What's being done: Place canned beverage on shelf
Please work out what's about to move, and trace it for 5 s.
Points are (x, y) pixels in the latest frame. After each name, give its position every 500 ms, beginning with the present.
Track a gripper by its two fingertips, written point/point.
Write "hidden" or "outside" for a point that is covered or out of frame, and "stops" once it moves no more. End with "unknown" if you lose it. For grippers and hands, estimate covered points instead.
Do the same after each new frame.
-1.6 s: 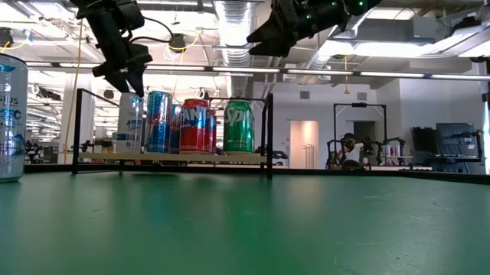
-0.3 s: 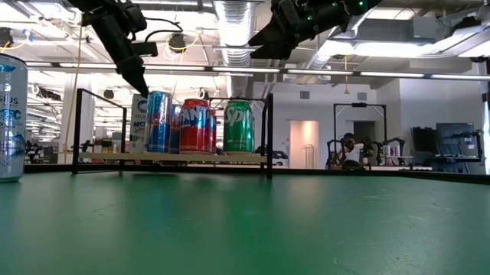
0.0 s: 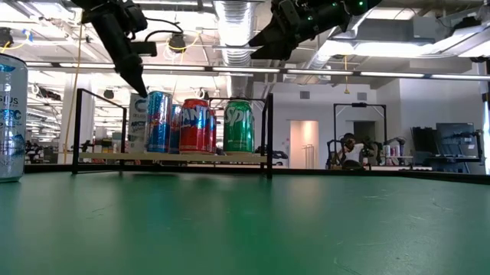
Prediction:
robot's left gripper: (148, 95)/(148, 96) (148, 92)/(148, 92) (147, 93)/(147, 92) (145, 94)/(145, 94) (144, 93)/(144, 95) (147, 93)/(147, 94) (154, 47)/(144, 34) (68, 49)/(35, 17) (40, 61)/outside (34, 58)/outside (23, 78)/outside

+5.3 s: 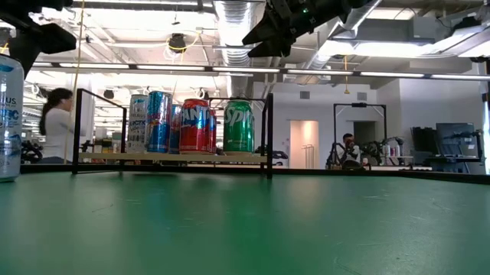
white Celsius can: (2, 118) (43, 108) (83, 98) (124, 88) (136, 67) (149, 46) (158, 36) (160, 41) (159, 38) (159, 41) (156, 48)
robot's left gripper: (19, 78)/outside (84, 50)/(49, 37) (122, 71)/(101, 68) (130, 60)/(108, 50) (147, 21)/(120, 12) (155, 8)/(128, 1) (157, 3)/outside (165, 12)/(138, 2) (162, 30)/(155, 18) (156, 33)/(148, 21) (155, 32)/(148, 23)
robot's right gripper: (242, 42)/(248, 56) (243, 44)/(247, 55) (251, 37)/(245, 51) (215, 23)/(203, 42) (178, 16)/(171, 43) (154, 24)/(150, 52) (149, 29)/(145, 56) (155, 49)/(154, 65) (151, 49)/(157, 60) stops

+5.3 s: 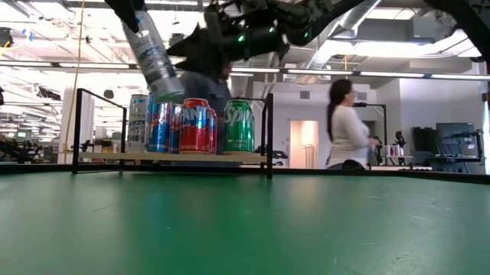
white Celsius can: (152, 56) (121, 73) (122, 87) (123, 102) (122, 112) (122, 115) stops
robot's left gripper: (150, 38)/(144, 30) (123, 52)/(118, 45) (122, 76)/(114, 71) (129, 87)/(120, 82) (128, 94)/(120, 91) (126, 99)/(117, 96) (127, 100)/(118, 96) (126, 101)/(116, 97) (128, 98)/(117, 94) (135, 78)/(126, 75) (144, 26)/(140, 13)
robot's right gripper: (161, 52)/(170, 68) (229, 7)/(230, 21) outside/(278, 8) outside/(295, 17) (299, 1)/(296, 20) (299, 1)/(296, 20) (299, 1)/(296, 20) (299, 1)/(296, 20) (299, 1)/(296, 19) (299, 1)/(296, 19) (309, 14)/(305, 34)

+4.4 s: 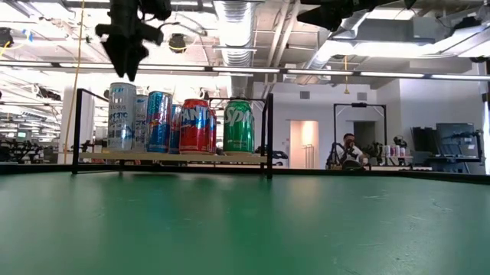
robot's left gripper: (130, 85)/(120, 82) (144, 36)/(141, 25) (156, 46)/(144, 28) (147, 82)/(135, 72) (142, 86)/(134, 77) (136, 90)/(130, 79) (132, 85)/(132, 84) stops
robot's right gripper: (299, 1)/(296, 19) (306, 13)/(302, 32) (322, 61)/(322, 82) (344, 77)/(342, 97) (368, 94)/(367, 95) (372, 96)/(371, 98) stops

